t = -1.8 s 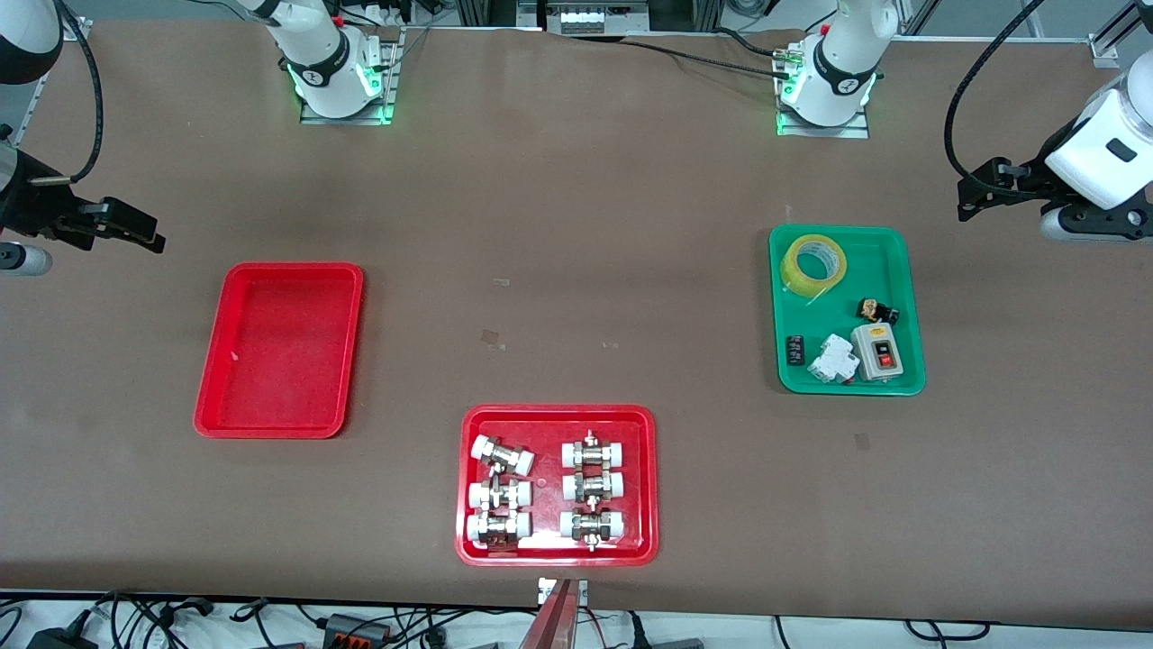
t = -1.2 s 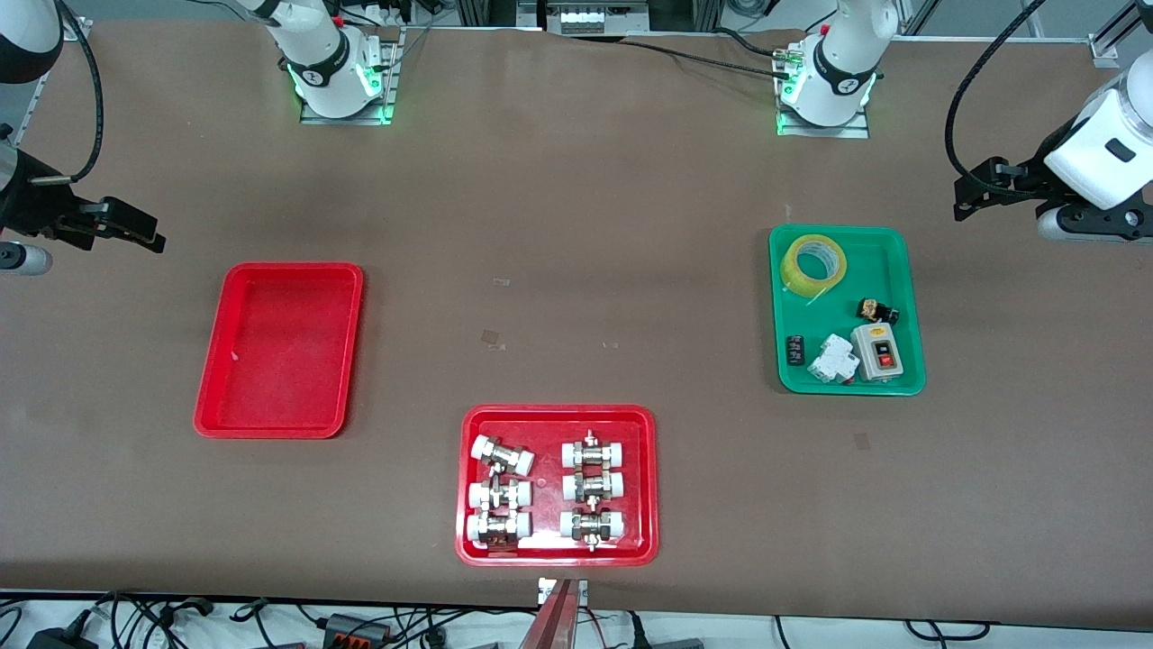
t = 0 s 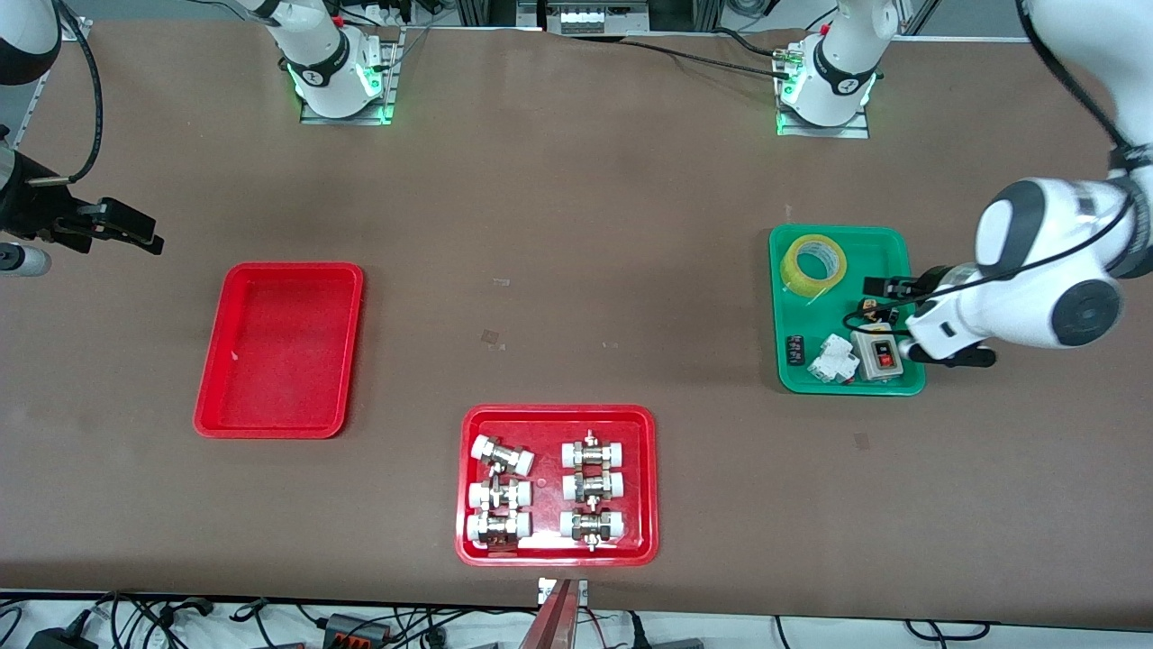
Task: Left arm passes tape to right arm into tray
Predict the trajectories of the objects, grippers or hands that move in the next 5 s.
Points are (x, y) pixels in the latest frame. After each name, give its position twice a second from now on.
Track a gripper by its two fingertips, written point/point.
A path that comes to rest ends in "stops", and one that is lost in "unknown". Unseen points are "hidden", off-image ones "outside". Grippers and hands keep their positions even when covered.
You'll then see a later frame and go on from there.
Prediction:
yellow tape roll: (813, 265) (813, 265) (813, 265) (813, 265) (820, 263) (843, 254) (818, 234) (681, 250) (594, 285) (538, 319) (544, 326)
robot's left gripper: (867, 285)/(920, 288) (833, 280)/(879, 283) (820, 270)/(864, 273) (823, 269)/(851, 272) (835, 268)/(845, 272) (872, 260)/(882, 265) (845, 243)/(855, 251) (709, 256)/(721, 261) (612, 296)/(624, 300) (562, 315)/(574, 317) (569, 324)/(581, 327)
robot's right gripper: (91, 246)/(157, 248) (91, 248)/(157, 250) (90, 248)/(156, 250) (90, 248)/(156, 250) (90, 248)/(156, 250) (90, 248)/(156, 250) (90, 249)/(155, 251) (153, 268)/(215, 266) (244, 284)/(299, 274) (350, 331)/(392, 313) (420, 342)/(448, 308)

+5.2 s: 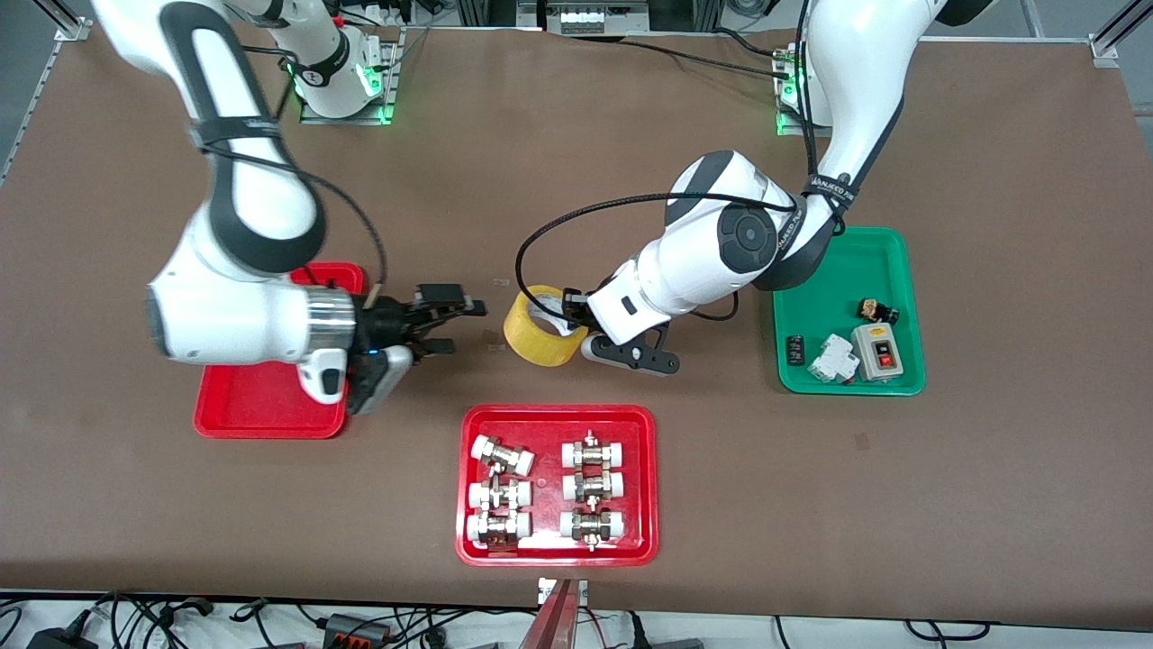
yellow tape roll: (544, 326) (531, 332) (532, 333) (533, 334) (533, 335) (535, 335) (536, 335) (537, 335) (529, 339) (477, 360) (327, 355)
robot's left gripper: (567, 325)/(580, 328) (553, 330)/(565, 334) (554, 331)/(566, 335) (555, 332)/(567, 336) (556, 333)/(568, 337) (556, 334)/(568, 337) (560, 335)/(572, 339) (555, 335)/(577, 341) (580, 318)/(633, 331) (666, 270)/(723, 281) (760, 245)/(824, 251)
robot's right gripper: (455, 345)/(484, 310) (498, 348)/(530, 312) (496, 349)/(528, 313) (497, 348)/(528, 313) (498, 346)/(528, 312) (499, 345)/(528, 312) (506, 341)/(525, 320) (507, 341)/(524, 320) (506, 341)/(524, 320) (458, 361)/(476, 344) (285, 357)/(297, 351)

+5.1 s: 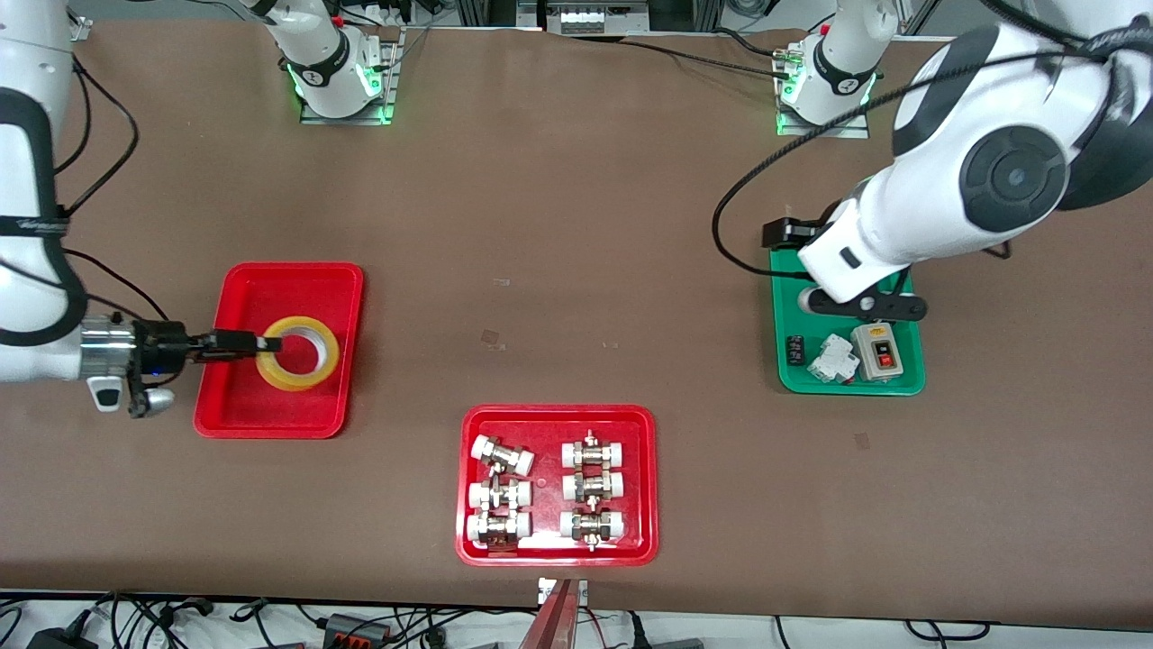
robot's left gripper: (774, 244)/(840, 249) (823, 251)/(893, 251) (871, 262)/(940, 262) (880, 255)/(948, 255) (884, 247)/(952, 249) (911, 256)/(981, 257) (928, 260)/(999, 260) (927, 246)/(1001, 246) stops
robot's right gripper: (270, 349)/(281, 343) (268, 330)/(273, 327) (270, 334)/(276, 329) (260, 338)/(277, 328) (251, 340)/(281, 329) (192, 352)/(237, 337) (169, 334)/(226, 326) (114, 307)/(180, 303) (83, 300)/(153, 302) (62, 296)/(134, 299) (71, 260)/(142, 264)

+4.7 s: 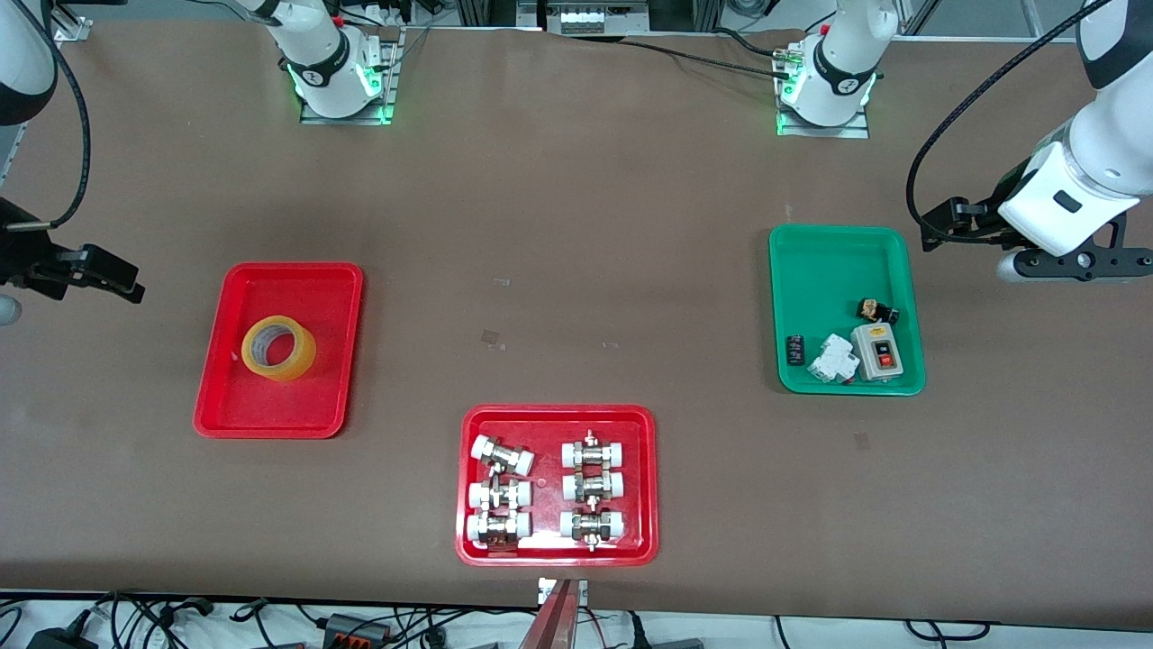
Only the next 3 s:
robot's right gripper: (65, 293)/(136, 296) (73, 245)/(144, 249) (86, 242)/(156, 245) (88, 241)/(158, 244) (88, 241)/(158, 244) (97, 241)/(164, 243) (97, 236)/(165, 237)

